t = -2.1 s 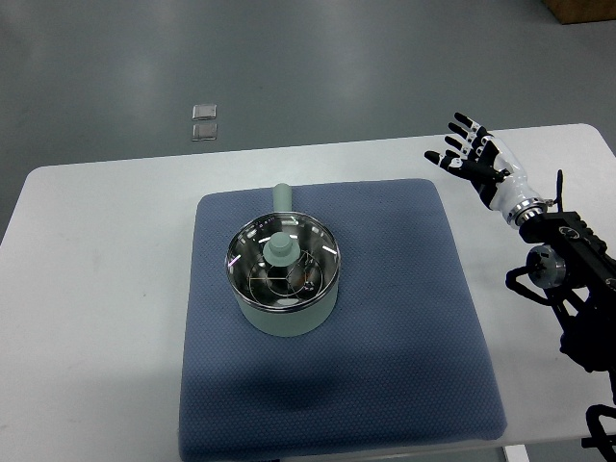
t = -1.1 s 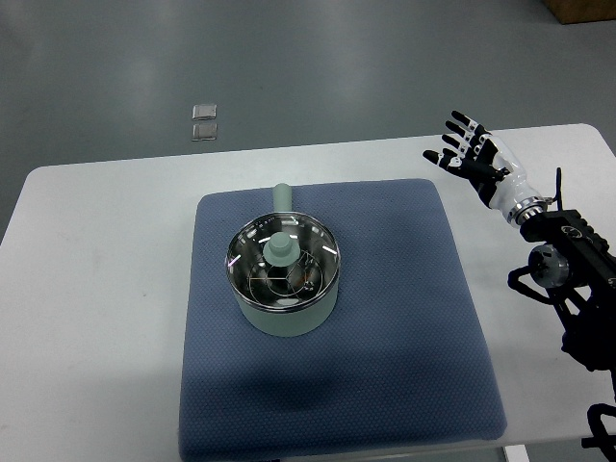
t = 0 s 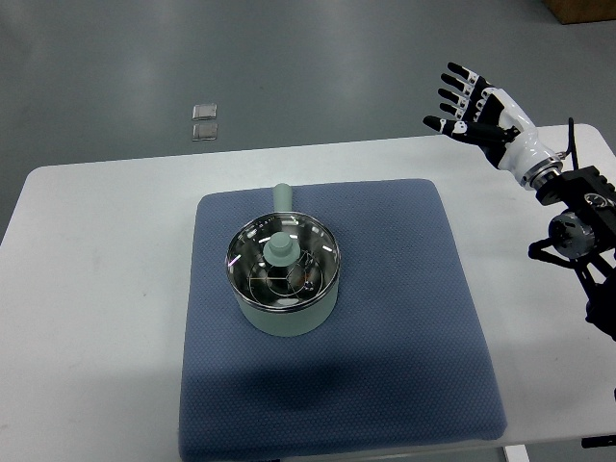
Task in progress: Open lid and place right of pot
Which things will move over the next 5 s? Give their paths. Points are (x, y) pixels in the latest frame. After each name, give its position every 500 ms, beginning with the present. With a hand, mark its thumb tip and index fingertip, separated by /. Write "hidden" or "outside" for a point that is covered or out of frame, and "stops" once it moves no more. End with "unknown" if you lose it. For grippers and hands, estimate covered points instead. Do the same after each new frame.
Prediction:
white and black robot hand: (424, 120)/(449, 65) (384, 143)/(380, 63) (357, 175)/(319, 92) (335, 186)/(272, 113) (319, 208)/(239, 152) (306, 233)/(216, 195) (305, 253)/(213, 229) (308, 252)/(222, 231) (303, 252)/(232, 237) (298, 251)/(243, 242) (296, 248)/(249, 244)

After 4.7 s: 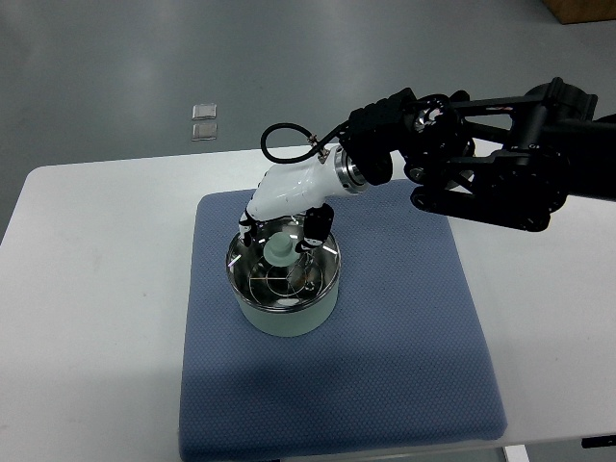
glass lid with green knob: (283, 261) (283, 261) (283, 261) (283, 261) (283, 262) (284, 261) (286, 257) (292, 237) (323, 204) (385, 193) (408, 224)
white and black robot hand: (297, 249)/(246, 244) (296, 247)/(251, 244) (297, 246)/(257, 246) (295, 248)/(259, 249) (293, 250)/(261, 252) (294, 249)/(265, 253) (295, 245)/(270, 249) (302, 224)/(277, 228) (334, 190)/(309, 193) (396, 181)/(372, 181) (418, 215)/(396, 213)

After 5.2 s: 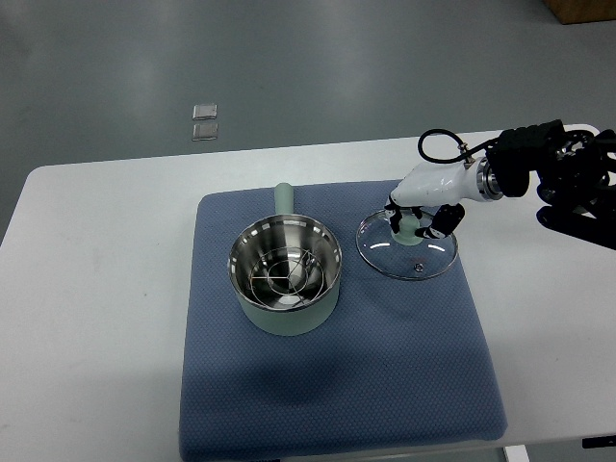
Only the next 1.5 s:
glass lid with green knob: (407, 242) (401, 252) stops
white and black robot hand: (417, 233)/(396, 231) (425, 251)/(371, 223) (409, 182)/(384, 137) (388, 92)/(405, 32)

